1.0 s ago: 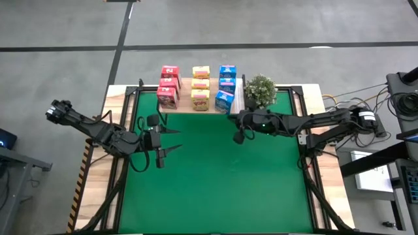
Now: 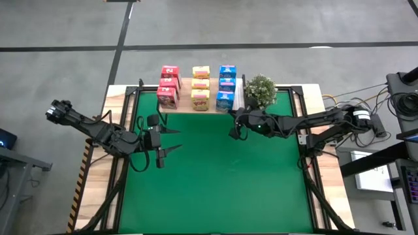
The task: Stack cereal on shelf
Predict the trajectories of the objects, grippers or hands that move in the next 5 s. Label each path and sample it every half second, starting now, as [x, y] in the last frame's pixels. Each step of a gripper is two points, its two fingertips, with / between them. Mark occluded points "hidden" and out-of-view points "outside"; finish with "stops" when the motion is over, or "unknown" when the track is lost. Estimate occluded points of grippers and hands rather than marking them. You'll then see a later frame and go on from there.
robot's left gripper: [180, 132]/[182, 143] [180, 132]/[182, 143] [181, 133]/[182, 144] [181, 133]/[182, 144] [181, 133]/[182, 144] [181, 133]/[182, 144] [181, 133]/[182, 144] [181, 133]/[182, 144] [178, 133]/[180, 144] [164, 128]/[166, 139] [153, 124]/[154, 132]
robot's right gripper: [228, 111]/[228, 111] [228, 110]/[228, 110] [221, 110]/[221, 110] [215, 95]/[215, 95] [219, 97]/[219, 97] [220, 98]/[220, 98] [221, 98]/[221, 98] [222, 97]/[222, 97] [223, 106]/[223, 106] [228, 123]/[228, 123] [240, 131]/[240, 131]

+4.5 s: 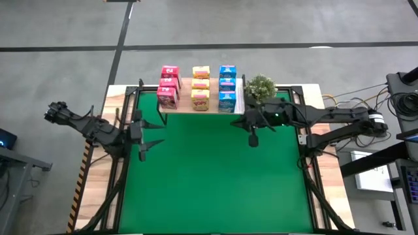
robot's left gripper: [164, 128]/[166, 139] [153, 124]/[154, 132] [149, 125]/[149, 127] [152, 129]/[153, 130] stops
robot's right gripper: [228, 123]/[228, 123] [240, 131]/[240, 131] [248, 132]/[248, 132] [257, 133]/[257, 133] [268, 132]/[268, 132] [269, 138]/[269, 138] stops

